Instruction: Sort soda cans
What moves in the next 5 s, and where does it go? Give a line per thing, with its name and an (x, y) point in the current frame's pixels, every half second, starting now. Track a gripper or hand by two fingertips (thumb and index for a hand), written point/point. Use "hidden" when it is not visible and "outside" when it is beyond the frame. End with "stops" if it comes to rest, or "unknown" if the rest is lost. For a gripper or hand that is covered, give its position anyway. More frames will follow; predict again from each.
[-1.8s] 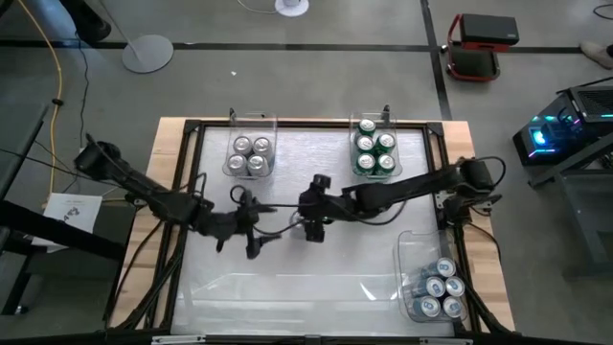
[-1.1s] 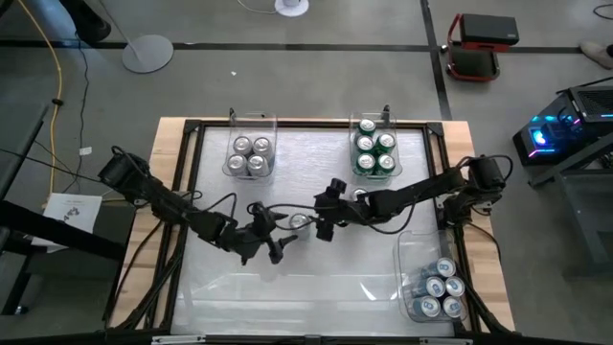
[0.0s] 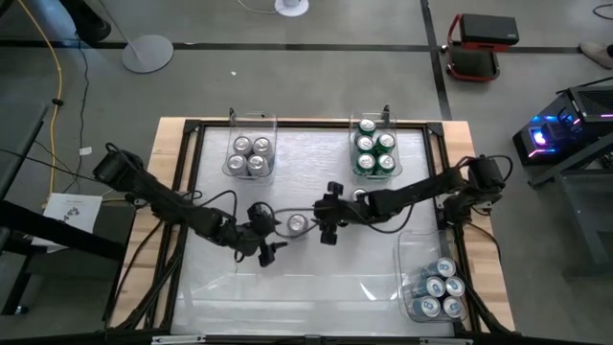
silver soda can: (298, 227) (298, 227) (299, 226) (299, 226) (299, 227) (296, 230) (296, 230) (296, 230) (298, 229) (295, 213) (269, 145)
robot's left gripper: (281, 224)/(286, 243) (288, 226)/(290, 230) (287, 223)/(287, 223) (286, 240)/(286, 240) (290, 231)/(290, 231) (279, 218)/(279, 218) (290, 220)/(289, 229) (300, 214)/(294, 238) (302, 216)/(297, 239) (302, 211)/(303, 229) (265, 122)/(273, 140)
robot's right gripper: (310, 220)/(312, 206) (305, 215)/(305, 214) (310, 227)/(310, 227) (310, 213)/(310, 213) (306, 219)/(306, 219) (314, 230)/(314, 230) (328, 232)/(328, 232) (342, 239)/(342, 239) (342, 237)/(342, 237) (347, 239)/(347, 239) (349, 229)/(349, 229)

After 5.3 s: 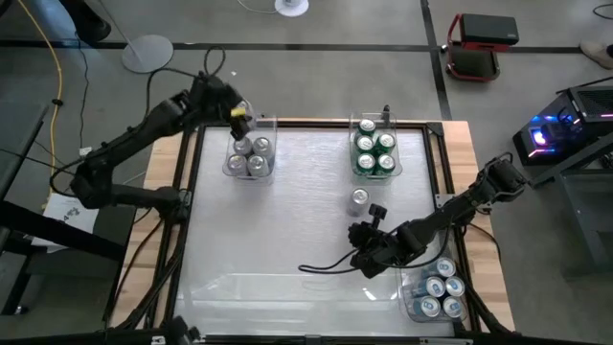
silver soda can: (243, 115) (245, 124) (244, 130) (244, 130) (245, 131) (245, 131) (248, 133) stops
robot's left gripper: (240, 103)/(251, 117) (241, 110)/(250, 123) (240, 120)/(250, 132) (239, 121)/(250, 132) (238, 122)/(251, 131) (238, 123)/(251, 133) (226, 115)/(240, 127) (225, 120)/(240, 131) (239, 151)/(251, 163) (240, 160)/(252, 173) (241, 162)/(254, 175)
robot's right gripper: (348, 228)/(348, 228) (348, 229)/(348, 229) (347, 229)/(347, 229) (346, 229)/(346, 229) (346, 230)/(346, 230) (346, 230)/(346, 230) (346, 224)/(346, 224) (358, 192)/(361, 187) (353, 214)/(352, 192) (359, 211)/(358, 190) (344, 216)/(342, 198)

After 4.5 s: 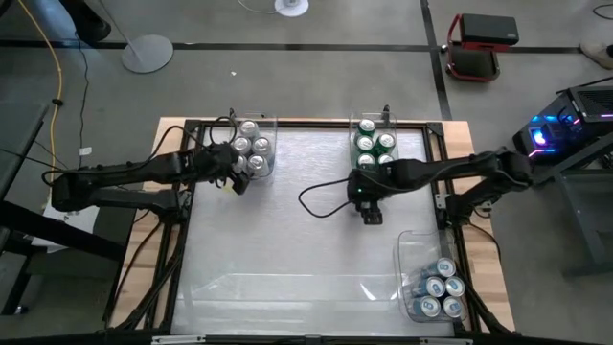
silver soda can: hidden hidden (300, 174) (278, 135) (268, 123) (266, 127) (267, 130) (265, 132) stops
human hand: outside outside outside (290, 342)/(293, 323) (292, 341)/(293, 320) (296, 338)/(294, 314) (298, 337)/(295, 313) (306, 338)/(305, 314) (314, 339)/(315, 315) (332, 343)/(340, 337) outside
robot's right gripper: (359, 211)/(358, 190) (344, 216)/(342, 198) (305, 184)/(305, 164) (266, 122)/(273, 105) (269, 127)/(275, 112) (268, 129)/(273, 114) (267, 133)/(272, 118) (268, 138)/(273, 121) (268, 126)/(274, 108) (310, 139)/(311, 119) (369, 180)/(366, 161)

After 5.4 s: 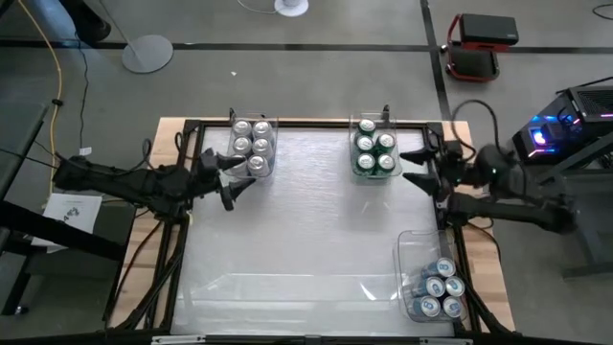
robot's left gripper: (246, 159)/(255, 177) (246, 152)/(255, 170) (235, 147)/(245, 165) (223, 156)/(226, 176) (236, 166)/(238, 187) (238, 172)/(241, 192) (243, 180)/(244, 200) stops
robot's right gripper: (400, 174)/(397, 156) (390, 184)/(388, 164) (382, 188)/(384, 168) (377, 192)/(380, 175) (376, 196)/(379, 182) (377, 196)/(379, 179) (378, 205)/(377, 185) (379, 211)/(377, 190) (384, 216)/(381, 195) stops

